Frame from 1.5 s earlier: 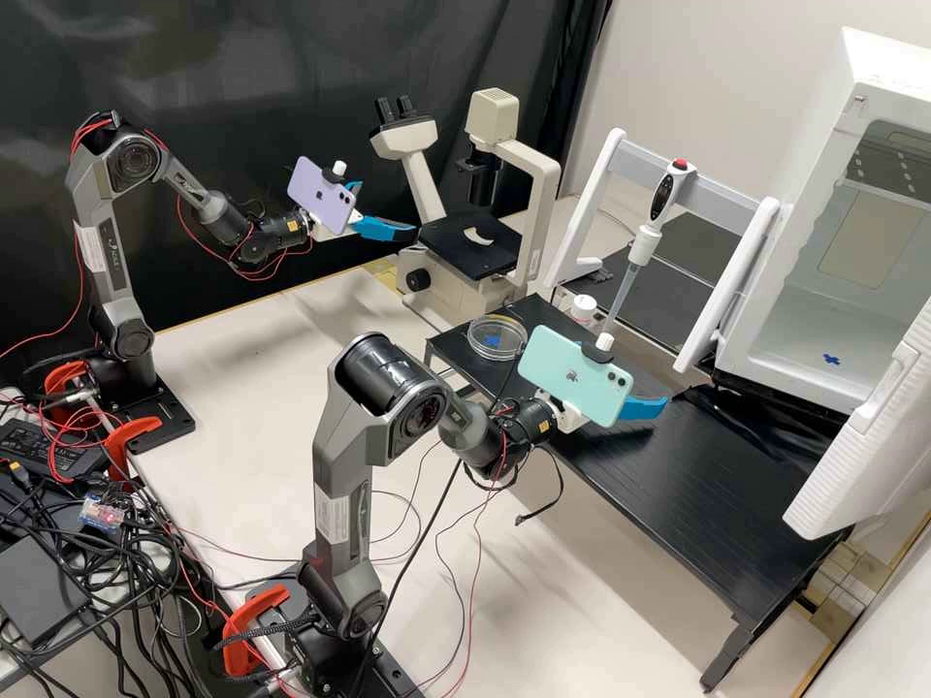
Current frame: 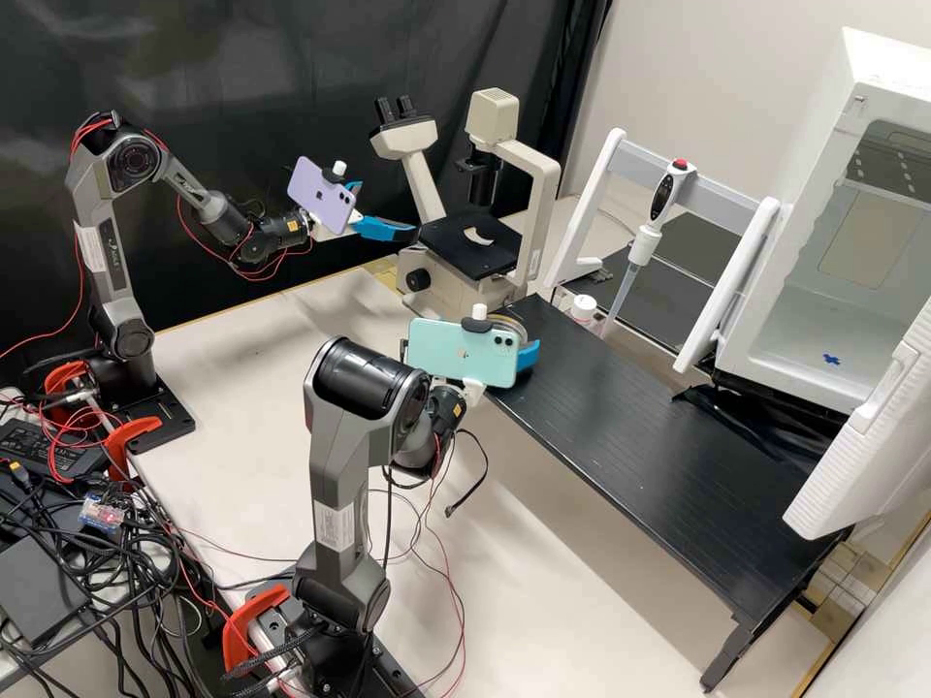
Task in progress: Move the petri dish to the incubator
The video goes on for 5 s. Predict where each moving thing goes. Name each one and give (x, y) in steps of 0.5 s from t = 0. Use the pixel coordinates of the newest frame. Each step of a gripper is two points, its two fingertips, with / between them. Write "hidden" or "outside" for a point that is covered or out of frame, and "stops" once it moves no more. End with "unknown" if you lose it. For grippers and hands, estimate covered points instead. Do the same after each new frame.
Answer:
clear petri dish: (496, 337) (496, 337) (496, 337) (496, 337) (580, 359) (685, 385) (774, 385) (825, 365) hidden (845, 353) (845, 353)
robot's right gripper: (533, 349)/(449, 329) (529, 349)/(477, 331) (531, 349)/(478, 331) (533, 352)/(481, 333) (563, 366)/(510, 345) (704, 419)/(649, 378) (825, 423)/(768, 375) (866, 392)/(813, 348) (889, 389)/(839, 346) (883, 388)/(804, 327) (875, 404)/(798, 344)

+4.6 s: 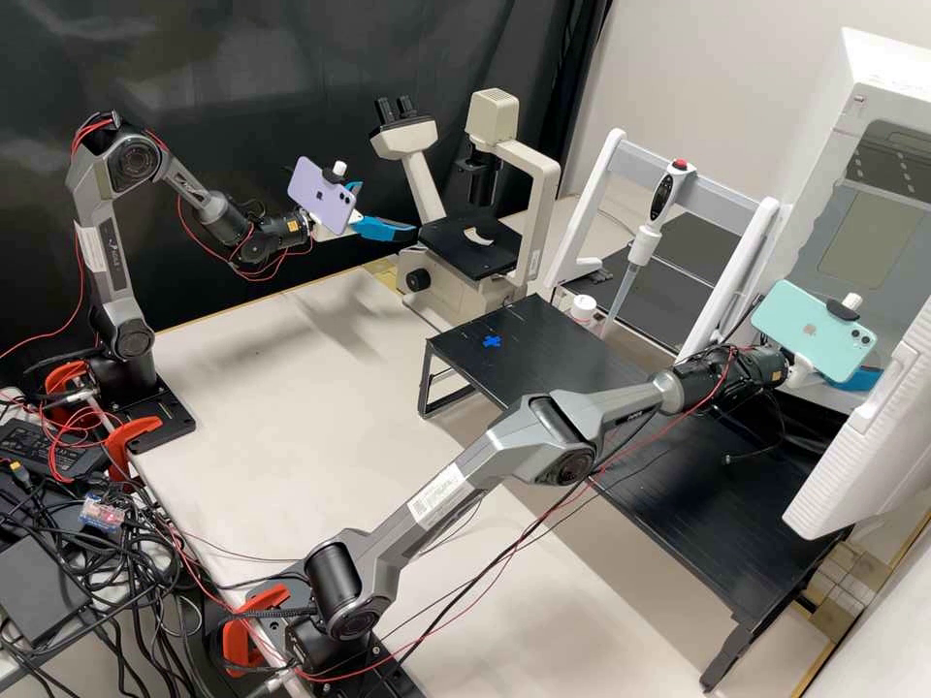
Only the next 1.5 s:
robot's right gripper: (884, 387)/(804, 327) (877, 404)/(800, 344) (874, 431)/(798, 361) (779, 396)/(690, 328)

